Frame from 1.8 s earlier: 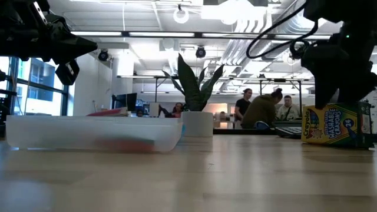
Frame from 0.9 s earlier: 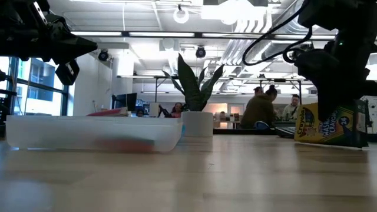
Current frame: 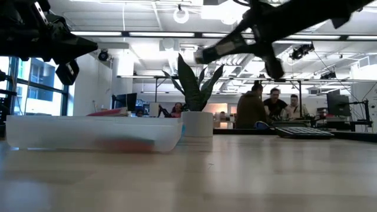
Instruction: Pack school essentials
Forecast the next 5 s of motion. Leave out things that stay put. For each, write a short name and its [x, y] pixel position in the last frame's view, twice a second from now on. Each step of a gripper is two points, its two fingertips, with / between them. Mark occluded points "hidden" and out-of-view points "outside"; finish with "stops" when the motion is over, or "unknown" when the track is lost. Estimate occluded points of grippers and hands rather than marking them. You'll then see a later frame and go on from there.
yellow and green Crayola crayon box: [221, 48] [156, 48] [138, 36] [128, 29] [127, 27] [127, 25] [127, 23] [126, 22] [125, 20] [127, 20] [128, 25]
robot's left gripper: [97, 47]/[97, 46] [97, 46]/[97, 45] [98, 55]/[95, 39] [97, 42]/[90, 17] [100, 43]/[93, 17] [106, 42]/[100, 16] [113, 38]/[108, 12] [122, 37]/[120, 14] [121, 27]/[120, 17] [121, 27]/[120, 17] [123, 31]/[122, 22]
robot's right gripper: [215, 46]/[218, 53] [154, 43]/[158, 50] [130, 27]/[134, 35] [127, 22]/[130, 30] [127, 24]/[130, 32] [126, 19]/[129, 27] [126, 19]/[128, 27] [125, 18]/[128, 26] [125, 17]/[128, 25] [127, 16]/[134, 39] [148, 6]/[154, 29]

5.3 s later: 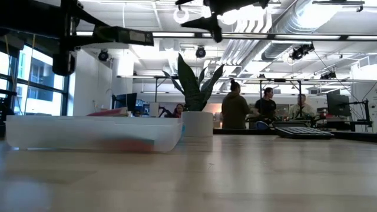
yellow and green Crayola crayon box: [124, 36] [126, 28] [134, 31] [137, 30] [138, 31] [143, 29] [152, 25] [160, 21] [161, 23] [161, 26] [160, 26]
robot's left gripper: [115, 38]/[115, 29] [116, 28]/[118, 19] [122, 32]/[125, 22] [121, 31]/[124, 20] [125, 31]/[128, 19] [129, 17]/[132, 5] [137, 14]/[140, 2] [147, 21]/[150, 10] [147, 22]/[151, 11] [147, 28]/[156, 3] [136, 23]/outside
robot's right gripper: [175, 4]/[180, 24] [193, 2]/[198, 20] [198, 13]/[203, 30] [193, 0]/[193, 22] [176, 4]/[175, 32] outside/[159, 28] outside/[160, 26] [162, 4]/[161, 20] [162, 10]/[161, 19] [162, 15]/[162, 23] [163, 18]/[163, 26]

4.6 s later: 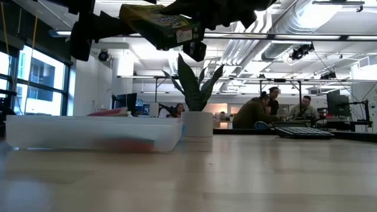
yellow and green Crayola crayon box: [161, 26] [159, 26] [157, 25] [155, 25] [160, 39] [169, 40] [184, 41] [195, 43] [196, 43] [197, 45] [198, 50]
translucent pencil case with blue lid: [95, 134] [95, 134] [95, 134] [95, 134] [95, 134] [102, 134] [126, 135] [146, 135] [147, 135] [163, 135] [186, 135]
robot's left gripper: [147, 26]/[156, 1] [133, 24]/[141, 1] [106, 26]/[110, 3] [57, 60]/[62, 41] [36, 95]/[50, 86] [44, 121]/[59, 121] [77, 127]/[94, 122] [87, 123]/[104, 114] [68, 121]/[84, 113] [75, 140]/[93, 130] [84, 134]/[100, 123]
robot's right gripper: [162, 16]/[162, 24] [163, 19]/[163, 27] [163, 29]/[164, 36] [154, 16]/[155, 22] [160, 32]/[162, 38] [164, 30]/[166, 36] [187, 28]/[188, 33] [193, 32]/[194, 37] [194, 33]/[196, 38] stops

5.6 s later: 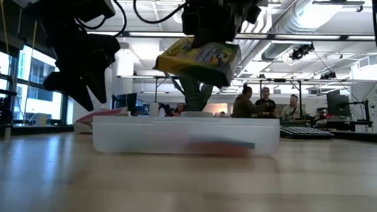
yellow and green Crayola crayon box: [199, 62] [204, 88] [203, 101] [203, 112] [202, 123] [202, 124] [202, 124] [202, 124] [202, 124] [202, 124] [205, 124]
robot's left gripper: [94, 109]/[105, 102] [100, 110]/[110, 105] [103, 110]/[110, 105] [104, 109]/[109, 105] [99, 111]/[98, 106] [92, 112]/[91, 107] [80, 112]/[85, 104] [60, 110]/[71, 98] [55, 122]/[74, 107] [68, 140]/[90, 122] [77, 141]/[99, 122]
robot's right gripper: [194, 48]/[195, 56] [202, 75]/[201, 83] [198, 82]/[197, 94] [191, 85]/[194, 101] [185, 87]/[192, 100] [206, 58]/[213, 65] [238, 48]/[244, 52] [231, 80]/[236, 88] [229, 93]/[234, 103] [231, 96]/[236, 107] [223, 108]/[231, 122]

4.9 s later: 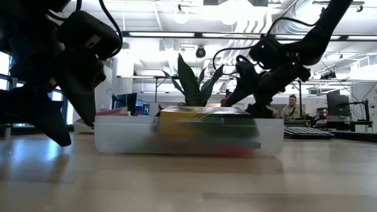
translucent pencil case with blue lid: [189, 136] [191, 136] [190, 137] [190, 137] [190, 137] [186, 134] [186, 124] [185, 117] [192, 126] stops
robot's left gripper: [75, 142]/[98, 123] [79, 141]/[101, 122] [71, 141]/[95, 121] [46, 136]/[74, 107] [79, 160]/[106, 135] [91, 160]/[117, 138] [96, 159]/[122, 137] [108, 157]/[133, 136] [114, 152]/[138, 130] [98, 105]/[118, 83] [141, 75]/[152, 58]
robot's right gripper: [225, 108]/[233, 122] [218, 114]/[225, 131] [220, 109]/[226, 128] [220, 109]/[226, 128] [219, 107]/[224, 126] [221, 98]/[224, 119] [221, 76]/[220, 100] [223, 51]/[220, 79] [229, 32]/[224, 63] [230, 32]/[224, 63] [213, 33]/[210, 49]

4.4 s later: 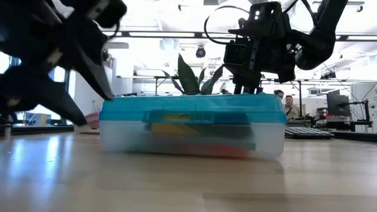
yellow and green Crayola crayon box: [200, 125] [200, 125] [200, 125] [200, 125] [200, 125] [200, 125] [202, 126] [206, 126] [209, 126] stops
robot's left gripper: [97, 122]/[119, 100] [137, 74]/[150, 56] [141, 72]/[144, 65] [150, 65]/[150, 65] [152, 92]/[152, 92] [146, 98]/[146, 98] [143, 104]/[143, 104] [146, 103]/[146, 103] [139, 86]/[139, 86] [137, 37]/[137, 37] [106, 26]/[106, 26]
robot's right gripper: [229, 34]/[224, 65] [218, 27]/[213, 49] [203, 43]/[203, 45] [237, 59]/[238, 59] [249, 71]/[249, 71] [261, 105]/[261, 105] [253, 110]/[253, 110] [252, 111]/[252, 111] [246, 84]/[246, 84] [222, 33]/[222, 33] outside

